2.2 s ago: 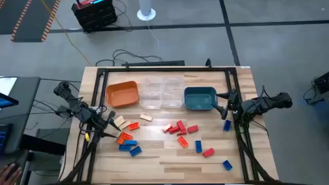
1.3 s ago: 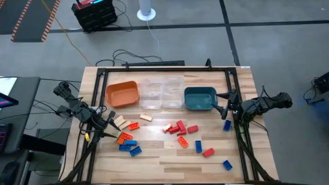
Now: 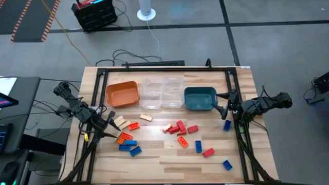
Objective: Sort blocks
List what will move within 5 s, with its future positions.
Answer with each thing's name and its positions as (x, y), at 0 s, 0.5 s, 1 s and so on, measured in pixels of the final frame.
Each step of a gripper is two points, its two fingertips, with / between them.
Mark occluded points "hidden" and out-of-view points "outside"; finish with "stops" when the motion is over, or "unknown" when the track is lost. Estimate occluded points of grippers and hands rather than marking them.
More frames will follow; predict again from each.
robot's left gripper: (121, 132)/(117, 138) (121, 132)/(117, 138) (122, 131)/(119, 135) (123, 127)/(120, 132) (122, 126)/(119, 131) (121, 120)/(118, 126) (121, 120)/(118, 126) (120, 118)/(118, 125) (123, 111)/(123, 117) (127, 105)/(128, 111) (129, 106)/(131, 112)
robot's right gripper: (211, 104)/(216, 94) (211, 102)/(216, 91) (211, 97)/(216, 89) (217, 88)/(218, 84) (204, 98)/(205, 88) (184, 104)/(189, 94) (172, 112)/(177, 103) (172, 130)/(174, 120) (187, 134)/(188, 123) (193, 135)/(191, 124) (194, 133)/(193, 127)

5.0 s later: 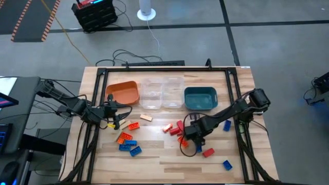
robot's left gripper: (129, 106)/(131, 112) (129, 107)/(130, 113) (129, 109)/(130, 115) (129, 109)/(130, 115) (129, 110)/(130, 116) stops
robot's right gripper: (195, 132)/(194, 126) (196, 103)/(198, 97) (196, 100)/(198, 94) (185, 130)/(185, 123) (202, 151)/(202, 144) (208, 155)/(207, 148) (210, 155)/(209, 147) (210, 155)/(210, 146) (210, 154)/(210, 146) (209, 139)/(210, 133) (195, 103)/(197, 98)

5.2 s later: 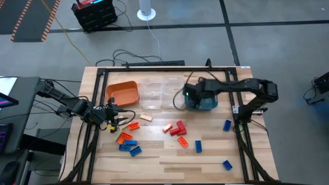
red block: (181, 125) (181, 125) (181, 125) hidden hidden hidden hidden hidden hidden hidden (207, 99)
robot's left gripper: (127, 112)/(128, 118) (127, 112)/(127, 118) (127, 112)/(128, 118) (127, 113)/(128, 119) (127, 116)/(127, 122) stops
robot's right gripper: (194, 97)/(196, 91) (196, 98)/(197, 91) (184, 117)/(187, 109) (179, 126)/(184, 120) (178, 125)/(183, 119) (182, 126)/(186, 120) (189, 131)/(193, 124) (191, 129)/(193, 125) (198, 112)/(201, 107) (206, 98)/(210, 94) (206, 100)/(211, 94)

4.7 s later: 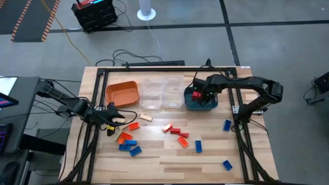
orange studded brick: (134, 126) (134, 126) (134, 126) (134, 126) hidden hidden hidden hidden hidden hidden (119, 101)
robot's left gripper: (125, 118)/(125, 124) (126, 114)/(127, 120) (132, 118)/(133, 123) (132, 121)/(133, 127) (135, 120)/(136, 129) (135, 123)/(136, 128) (132, 111)/(133, 116) (121, 96)/(123, 99) (119, 96)/(122, 102) (129, 99)/(131, 107) (129, 116)/(131, 124)
robot's right gripper: (207, 99)/(211, 95) (202, 100)/(207, 94) (188, 115)/(193, 108) (181, 124)/(186, 117) (181, 123)/(185, 116) (181, 123)/(185, 116) (181, 123)/(185, 116) (178, 125)/(182, 118) (177, 125)/(181, 118) (177, 125)/(181, 117) (175, 123)/(178, 115)

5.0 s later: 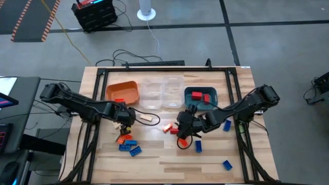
wooden block: (146, 118) (146, 118) hidden hidden hidden hidden hidden (153, 99) stops
robot's left gripper: (129, 116)/(130, 124) (142, 117)/(142, 125) (149, 115)/(148, 123) (148, 118)/(147, 124) (148, 121)/(148, 122) (152, 106)/(152, 107) (155, 95)/(156, 97) (153, 95)/(153, 100) (130, 116)/(131, 122) (126, 118)/(128, 123) (126, 118)/(128, 125)

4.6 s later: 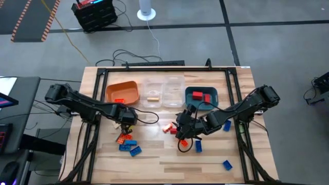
wooden block: (118, 120) hidden hidden (115, 115) (115, 115) (115, 115) (115, 115) hidden hidden (115, 115) (114, 115)
robot's left gripper: (126, 118)/(128, 124) (126, 119)/(128, 125) (128, 121)/(129, 124) (147, 112)/(148, 115) (154, 92)/(154, 95) (155, 92)/(156, 97) (138, 107)/(138, 113) (121, 116)/(121, 122) (119, 117)/(117, 122) (120, 119)/(119, 123) (122, 119)/(121, 123)

